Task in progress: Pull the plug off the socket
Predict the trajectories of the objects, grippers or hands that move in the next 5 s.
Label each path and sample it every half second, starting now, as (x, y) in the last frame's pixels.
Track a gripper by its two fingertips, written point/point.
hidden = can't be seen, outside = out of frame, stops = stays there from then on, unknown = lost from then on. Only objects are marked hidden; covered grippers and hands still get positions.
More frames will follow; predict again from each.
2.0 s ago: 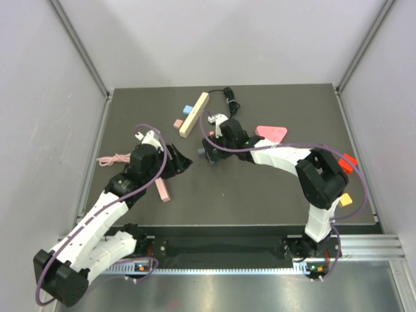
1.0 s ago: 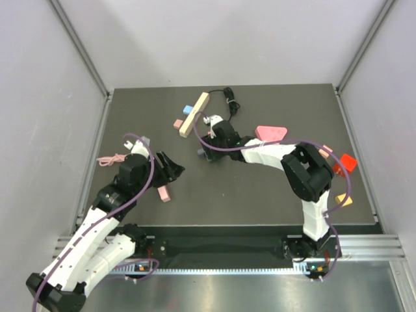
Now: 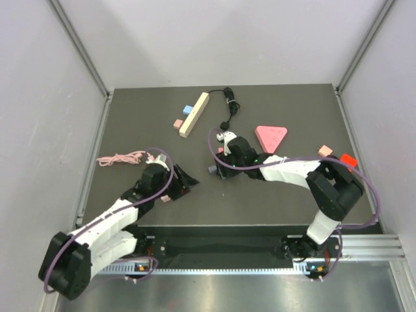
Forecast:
small grey plug: (213, 170) (213, 172) (212, 173) (212, 173) (212, 173) (210, 174) (208, 175) (204, 174) (195, 174) (191, 177) (181, 175)
pink square adapter: (223, 154) (222, 156) (222, 157) (222, 157) (221, 158) (219, 159) (216, 159) (216, 158) (228, 150) (225, 150) (222, 149)
robot's left gripper: (190, 190)/(198, 182) (199, 185)/(206, 178) (200, 185)/(208, 177) (202, 180)/(209, 172) (205, 179)/(211, 171) (208, 174)/(211, 171) (203, 176)/(205, 172) (200, 176)/(203, 173) (191, 176)/(194, 173) (187, 181)/(191, 178) (173, 173)/(178, 170)
robot's right gripper: (218, 173)/(229, 167) (218, 175)/(228, 170) (217, 176)/(228, 170) (217, 176)/(228, 170) (216, 177)/(227, 171) (216, 176)/(227, 171) (215, 177)/(226, 173) (212, 177)/(223, 173) (223, 167)/(235, 166) (223, 169)/(235, 165) (219, 168)/(231, 164)

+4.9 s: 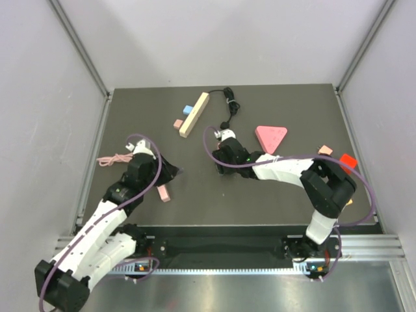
small grey plug: (177, 171) (208, 202) (213, 209) (212, 208) stops
pink square adapter: (222, 149) hidden (219, 148) (219, 148) (219, 149) (213, 159) (210, 164) (209, 166) (208, 167) (207, 169) hidden
dark green cube socket: (222, 162) (221, 162) (220, 162) (220, 162) (220, 163) (218, 172) (217, 176) (218, 177) (218, 179) (218, 182) (217, 183)
robot's left gripper: (172, 172)/(177, 170) (207, 202)/(211, 201) (208, 210)/(213, 208) (207, 206)/(211, 204) (202, 205)/(211, 203) (192, 186)/(200, 183) (198, 173)/(206, 167) (201, 165)/(208, 160) (200, 166)/(207, 158) (203, 170)/(209, 161) (206, 169)/(209, 164)
robot's right gripper: (219, 168)/(231, 164) (217, 166)/(228, 162) (217, 167)/(228, 162) (217, 167)/(228, 163) (217, 168)/(228, 163) (217, 177)/(226, 170) (215, 182)/(223, 174) (215, 184)/(223, 176) (221, 183)/(229, 172) (219, 186)/(225, 175) (218, 187)/(225, 175)

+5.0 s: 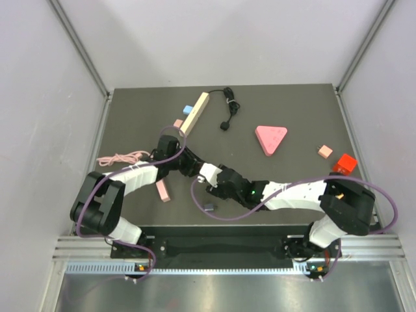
pink square adapter: hidden (207, 171) (204, 170) (200, 170) (198, 170) (189, 163) (174, 149) (172, 145) (156, 151) (158, 164) (165, 176)
dark green cube socket: (217, 183) (218, 183) (216, 183) (212, 182) (210, 183) (205, 175) (197, 160) (184, 142) (183, 141) hidden hidden
robot's left gripper: (206, 169)/(208, 165) (205, 171)/(207, 168) (200, 168)/(202, 166) (196, 167)/(198, 165) (193, 167)/(196, 164) (193, 166)/(195, 164) (173, 150)/(175, 148) (166, 142)/(168, 139) (147, 145)/(150, 143) (149, 162)/(152, 160) (157, 171)/(159, 169)
robot's right gripper: (218, 186)/(225, 175) (220, 189)/(225, 177) (214, 189)/(221, 178) (210, 190)/(217, 178) (208, 188)/(217, 177) (207, 188)/(216, 177) (219, 195)/(226, 189) (229, 185)/(229, 185) (187, 158)/(204, 149) (173, 149)/(192, 141) (178, 148)/(194, 142)

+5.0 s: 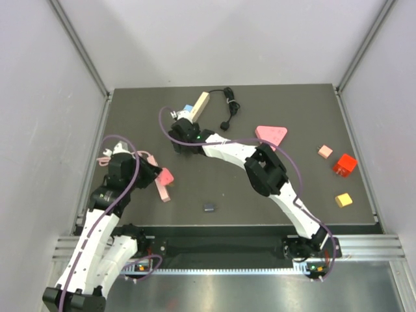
pink square adapter: (165, 177) (186, 190) (206, 198) (221, 203) (224, 205) (227, 209) stops
cream power strip with black cord: (194, 114) (194, 111) (193, 109) (193, 109) (193, 109) (193, 109) (193, 109) (193, 109) (192, 111) (189, 130) (197, 152)
small dusty pink plug: hidden hidden (176, 115) (176, 115) (176, 115) (176, 115) hidden (176, 115) (176, 120) (175, 143) (183, 167)
robot's left gripper: (158, 172)/(160, 170) (177, 184)/(179, 182) (203, 189)/(206, 187) (218, 195)/(221, 194) (218, 198)/(226, 194) (206, 179)/(219, 174) (174, 135)/(187, 129) (178, 110)/(190, 109) (186, 113)/(191, 113) (184, 137)/(189, 136) (181, 150)/(194, 147)
robot's right gripper: (179, 148)/(194, 142) (194, 147)/(199, 145) (229, 151)/(236, 149) (240, 151)/(247, 149) (232, 150)/(252, 144) (238, 146)/(260, 143) (241, 159)/(262, 155) (242, 164)/(263, 159) (247, 162)/(268, 157) (241, 167)/(261, 162) (220, 161)/(240, 157)

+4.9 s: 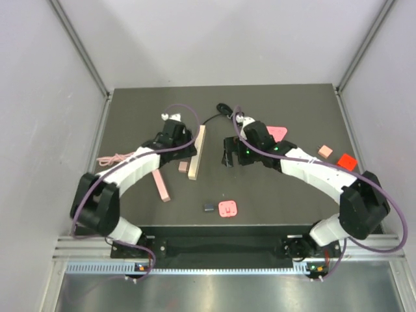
cream power strip with black cord: (197, 152) (197, 152) (197, 152) (196, 153) (192, 152) (197, 154) (202, 158) stops
light blue plug: hidden (188, 148) (188, 148) (187, 149) (184, 148) (186, 151) (191, 156) stops
small dusty pink plug: (183, 167) (183, 167) (183, 167) (182, 167) (181, 167) (190, 170) (197, 174) (200, 177) stops
robot's left gripper: (183, 154)/(195, 151) (163, 151)/(176, 147) (157, 161)/(169, 157) (156, 164)/(168, 160) (156, 165)/(169, 161) (163, 167)/(175, 164) (179, 178)/(190, 173) (187, 180)/(195, 172) (192, 180)/(200, 172) (198, 182)/(203, 176) (200, 178)/(204, 175)
robot's right gripper: (223, 162)/(242, 157) (193, 156)/(214, 154) (187, 164)/(207, 164) (182, 161)/(199, 162) (189, 159)/(194, 160) (197, 161)/(202, 160) (202, 167)/(206, 166) stops

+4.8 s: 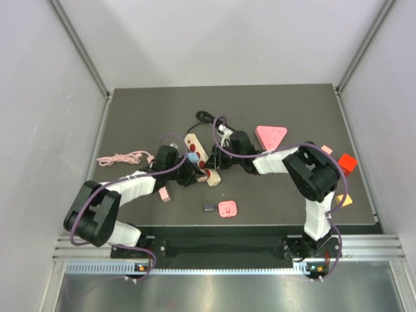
cream power strip with black cord: (203, 160) (200, 159) (197, 158) (195, 156) (202, 152) (209, 147) stops
light blue plug: (192, 158) (190, 156) (187, 155) (186, 154) (191, 150) (198, 147) stops
small dusty pink plug: (202, 176) (198, 175) (195, 174) (193, 172) (189, 170) (186, 174) (190, 190) (190, 210) stops
robot's left gripper: (200, 179)/(204, 175) (196, 177)/(200, 174) (193, 175)/(197, 172) (191, 174)/(195, 170) (188, 173)/(191, 169) (183, 173)/(187, 169) (188, 194)/(193, 191) (189, 212)/(193, 210) (190, 211)/(194, 208) (181, 209)/(192, 203) (179, 194)/(192, 189)
robot's right gripper: (204, 167)/(208, 166) (202, 166)/(206, 164) (201, 164)/(205, 163) (199, 162)/(204, 161) (198, 161)/(203, 159) (211, 153)/(216, 152) stops

